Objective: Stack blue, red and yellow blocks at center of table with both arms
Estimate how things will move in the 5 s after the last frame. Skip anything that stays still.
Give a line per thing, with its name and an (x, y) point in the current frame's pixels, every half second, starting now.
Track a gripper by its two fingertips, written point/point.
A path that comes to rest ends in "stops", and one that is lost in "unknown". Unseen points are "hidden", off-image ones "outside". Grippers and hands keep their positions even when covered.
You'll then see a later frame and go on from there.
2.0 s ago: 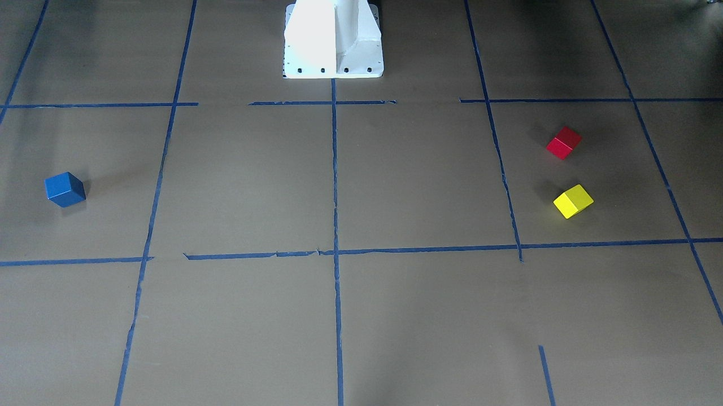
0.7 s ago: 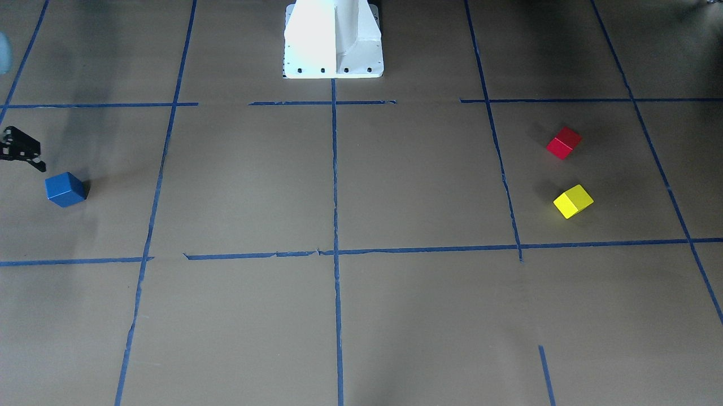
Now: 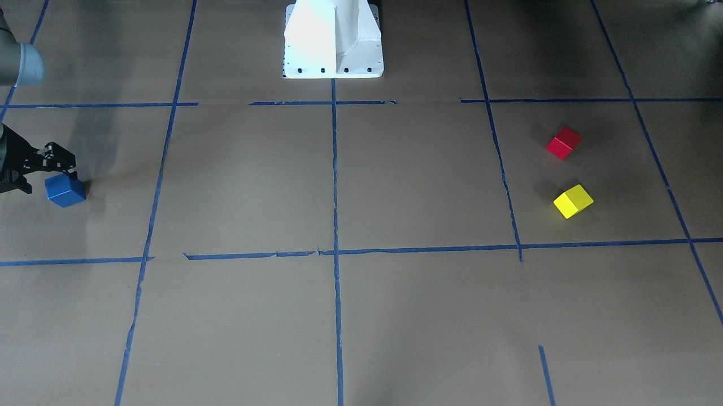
blue block: (66, 189) (74, 191) (82, 192) (166, 192) (291, 191) (319, 183) (337, 177) stops
robot's left gripper: outside outside outside outside outside outside outside outside outside/(718, 119) outside outside
robot's right gripper: (74, 179)/(32, 191) (86, 186)/(49, 197) (90, 193)/(66, 201) (179, 200)/(156, 205) (303, 195)/(279, 195) (345, 188)/(322, 187) (350, 183)/(325, 182) (356, 185)/(316, 185) (284, 212)/(237, 215) (96, 231)/(40, 247) outside

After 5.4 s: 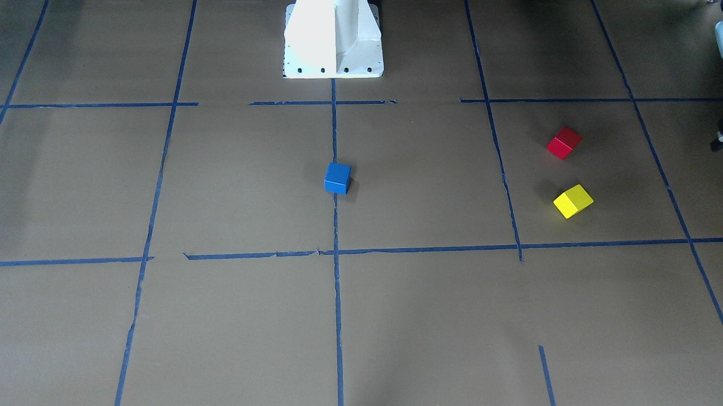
red block: (564, 142) (564, 142) (564, 142) (564, 142) (564, 142) (564, 142) (564, 142) (563, 142) (559, 142) (556, 142) (526, 150)
robot's left gripper: outside/(715, 149) (675, 174)/(634, 167) (616, 179)/(578, 173) (599, 174)/(562, 168) (570, 155)/(535, 142) (573, 153)/(539, 138) (579, 155)/(544, 139) (579, 156)/(546, 140) (574, 155)/(542, 140) (562, 153)/(543, 144) (531, 159)/(510, 154)

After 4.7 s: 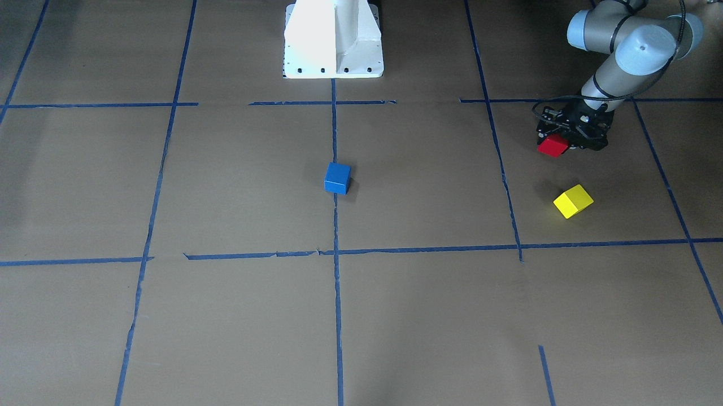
red block: (555, 142) (508, 156) (435, 154) (361, 153) (335, 154) (334, 158) (337, 163) (338, 166) stops
robot's left gripper: (555, 153)/(535, 145) (505, 164)/(484, 162) (410, 153)/(386, 153) (349, 160)/(324, 160) (340, 161)/(316, 159) (343, 167)/(319, 166) (347, 173)/(324, 172) (349, 180)/(326, 178) (347, 179)/(324, 177) (350, 179)/(321, 176) (358, 178)/(316, 174)

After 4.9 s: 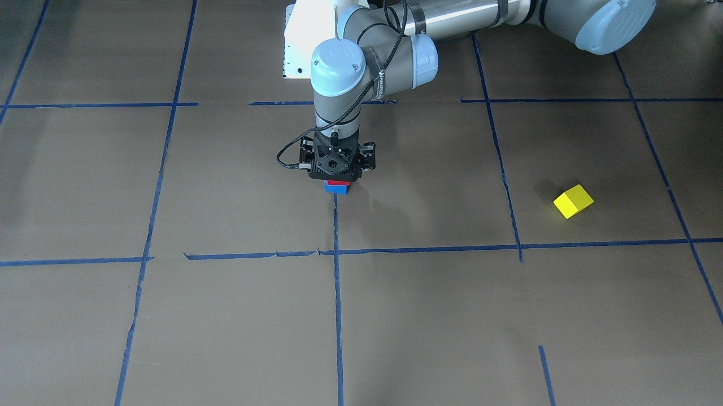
yellow block: (573, 201) (573, 201) (573, 201) (573, 201) (573, 201) (573, 201) (573, 201) (572, 200) (558, 200) (509, 200) (459, 195)
robot's left gripper: (356, 177)/(315, 174) (397, 174)/(354, 171) (518, 175)/(475, 175) (602, 169)/(564, 176) (605, 176)/(573, 185) (602, 190)/(570, 200) (600, 197)/(569, 208) (588, 201)/(559, 211) (574, 203)/(556, 209) (539, 206)/(519, 209) (448, 198)/(424, 200)

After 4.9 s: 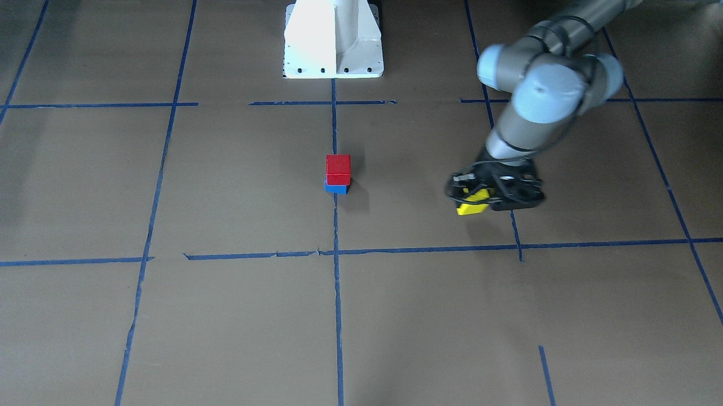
yellow block: (473, 200) (422, 183) (371, 167) (336, 156) stops
robot's left gripper: (474, 204)/(451, 206) (390, 178)/(364, 178) (358, 163)/(332, 162) (346, 166)/(321, 165) (345, 166)/(320, 166) (347, 166)/(322, 166) (348, 167)/(323, 167) (356, 164)/(314, 163) (389, 155)/(342, 155) (529, 166)/(481, 159) (701, 162)/(651, 150)

